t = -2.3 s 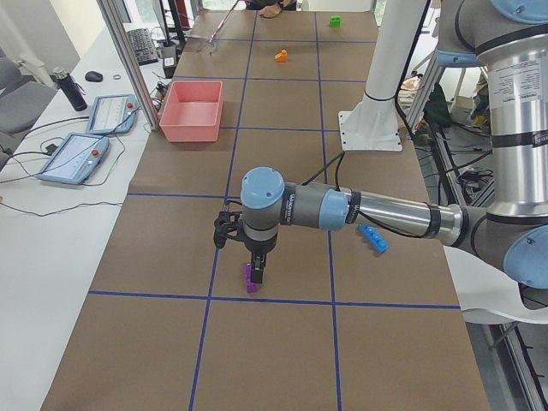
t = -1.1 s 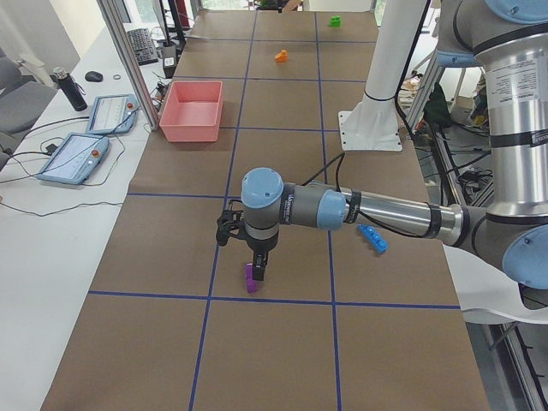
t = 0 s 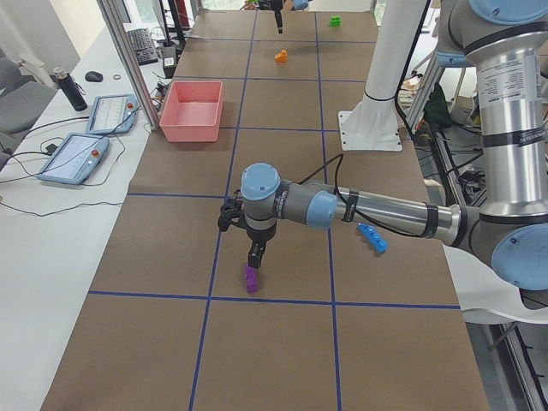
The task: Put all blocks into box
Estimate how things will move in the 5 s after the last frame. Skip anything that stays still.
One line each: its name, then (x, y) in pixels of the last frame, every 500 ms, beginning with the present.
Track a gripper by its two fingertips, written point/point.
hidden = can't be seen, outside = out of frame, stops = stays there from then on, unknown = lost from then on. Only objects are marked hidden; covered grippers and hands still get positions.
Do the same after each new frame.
orange block: (281, 57) (281, 57) (278, 57) (274, 57) (262, 59) (229, 67) (196, 75) (196, 99) (196, 118) stops
purple block: (251, 278) (251, 278) (251, 278) (251, 278) (251, 278) (251, 278) (251, 278) (251, 278) (250, 278) (248, 279) (241, 245)
robot's left gripper: (257, 265)/(266, 238) (258, 265)/(267, 239) (257, 265)/(266, 239) (256, 266)/(265, 240) (247, 265)/(260, 242) (235, 262)/(258, 247) (233, 268)/(257, 260) (233, 282)/(260, 275) (239, 282)/(265, 275) (235, 279)/(258, 273) (239, 257)/(248, 253)
robot's right gripper: (281, 37)/(279, 31) (284, 53)/(284, 46) (285, 61)/(285, 54) (282, 63)/(281, 59) (263, 63)/(263, 60) (222, 71)/(225, 68) (194, 80)/(198, 77) (194, 90)/(199, 87) (187, 78)/(198, 72) (192, 61)/(202, 57) (203, 57)/(212, 53)

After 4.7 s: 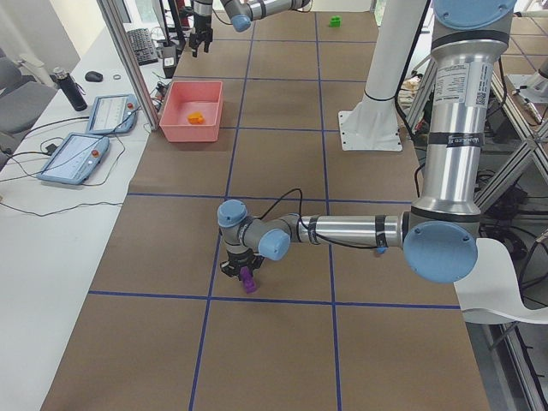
purple block: (247, 279) (235, 214) (223, 148) (214, 119) (208, 120) (202, 122) stops
green block: (335, 21) (335, 21) (335, 21) (335, 21) (335, 21) (335, 21) (335, 21) (335, 21) (333, 21) (324, 20) (310, 22)
robot's left gripper: (238, 277)/(253, 273) (230, 220)/(237, 214) (217, 149)/(222, 143) (208, 112)/(211, 106) (197, 107)/(200, 101) (201, 101)/(205, 86) (221, 103)/(224, 89) (248, 135)/(253, 120) (272, 156)/(277, 140) (301, 185)/(311, 171) (332, 205)/(347, 193)
robot's right gripper: (196, 59)/(206, 55) (212, 52)/(220, 47) (233, 42)/(238, 37) (241, 39)/(244, 34) (246, 39)/(249, 33) (270, 33)/(270, 27) (300, 25)/(297, 18) (327, 25)/(325, 19) (339, 26)/(336, 20) (335, 27)/(334, 24) (310, 23)/(309, 21)

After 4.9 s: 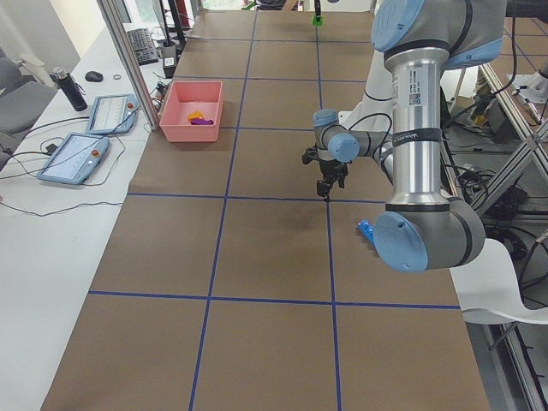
green block: (318, 20) (284, 31) (250, 43) (219, 56) (213, 81) (210, 94) (207, 107) stops
long blue block: (372, 236) (372, 236) (372, 236) (372, 236) (372, 236) (372, 229) (372, 222) (339, 187) (290, 144) (242, 123) (194, 101)
robot's left gripper: (326, 201)/(340, 188) (346, 218)/(362, 206) (359, 227)/(375, 216) (366, 232)/(382, 221) (367, 234)/(382, 224) (369, 235)/(380, 228) (369, 227)/(375, 223) (339, 192)/(344, 187) (281, 139)/(285, 134) (223, 108)/(226, 102) (190, 102)/(192, 97)
robot's right gripper: (318, 25)/(317, 23) (274, 17)/(274, 15) (238, 31)/(239, 29) (220, 58)/(221, 55) (213, 84)/(215, 81) (208, 92)/(211, 89) (201, 91)/(206, 86) (202, 58)/(210, 54) (221, 45)/(226, 41) (217, 57)/(222, 50) (210, 68)/(216, 61)

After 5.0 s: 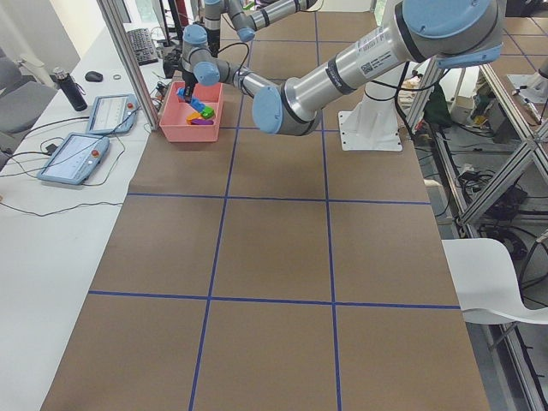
robot's left gripper: (189, 102)/(190, 97) (176, 93)/(181, 80) (177, 85)/(182, 70) (180, 84)/(185, 69) (182, 83)/(187, 68) (182, 83)/(187, 68) (182, 82)/(187, 67) (181, 83)/(187, 68) (181, 98)/(188, 83) (172, 135)/(180, 117) (181, 179)/(194, 161)
robot's right gripper: (209, 68)/(215, 61) (204, 74)/(212, 67) (199, 74)/(213, 72) (201, 80)/(216, 80) (206, 88)/(221, 87) (205, 90)/(221, 90) (208, 91)/(216, 91) (197, 74)/(203, 74) (181, 72)/(188, 72) (191, 92)/(203, 91) (206, 52)/(218, 51)

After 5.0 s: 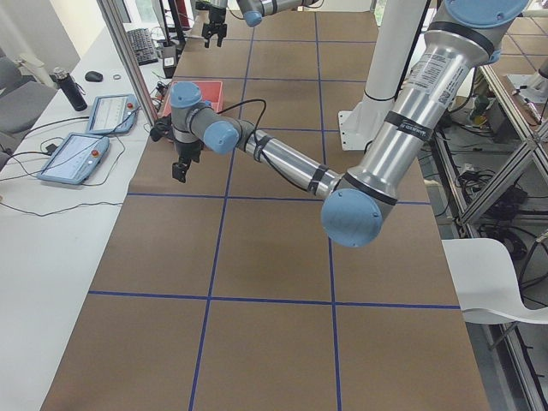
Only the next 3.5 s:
robot's left gripper: (183, 181)/(196, 163) (210, 199)/(222, 180) (226, 227)/(239, 206) (237, 235)/(248, 211) (240, 244)/(250, 219) (240, 259)/(251, 233) (245, 259)/(255, 233) (254, 264)/(263, 237)
robot's right gripper: (208, 50)/(219, 49) (241, 27)/(245, 25) (263, 21)/(261, 16) (267, 13)/(264, 8) (268, 11)/(266, 5) (274, 13)/(272, 6) (276, 13)/(274, 7) (279, 13)/(276, 7)

